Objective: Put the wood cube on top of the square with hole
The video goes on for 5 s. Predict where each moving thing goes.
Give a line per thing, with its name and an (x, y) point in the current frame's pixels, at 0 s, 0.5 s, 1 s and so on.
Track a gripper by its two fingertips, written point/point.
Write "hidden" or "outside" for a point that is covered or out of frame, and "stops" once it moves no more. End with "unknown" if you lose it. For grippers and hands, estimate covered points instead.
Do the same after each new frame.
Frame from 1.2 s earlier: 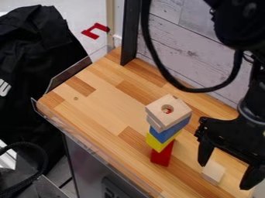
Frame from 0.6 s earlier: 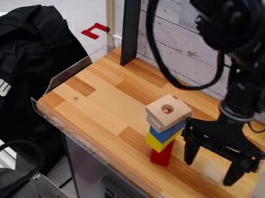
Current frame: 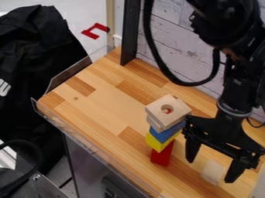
small wooden cube: (213, 173) (213, 173) (213, 173) (213, 173) (213, 173) (213, 173) (213, 173) (212, 173) (226, 160) (254, 127) (225, 103)
black robot gripper: (190, 161)/(228, 181) (219, 168)/(258, 194) (213, 167)/(251, 190) (207, 167)/(243, 190) (201, 168)/(236, 189) (198, 167)/(232, 186) (197, 167)/(232, 185) (201, 171)/(223, 182) (214, 158)/(236, 169) (240, 126)/(263, 137) (210, 103)/(239, 111)

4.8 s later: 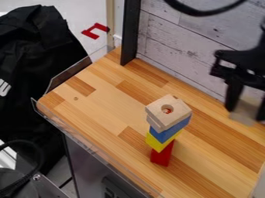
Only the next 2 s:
small wooden cube: (245, 111) (195, 91) (172, 91) (165, 96) (164, 105)
black robot gripper: (229, 110)/(260, 120) (181, 91)/(209, 97) (158, 92)/(185, 97) (151, 97)/(179, 101) (153, 103)/(185, 109)

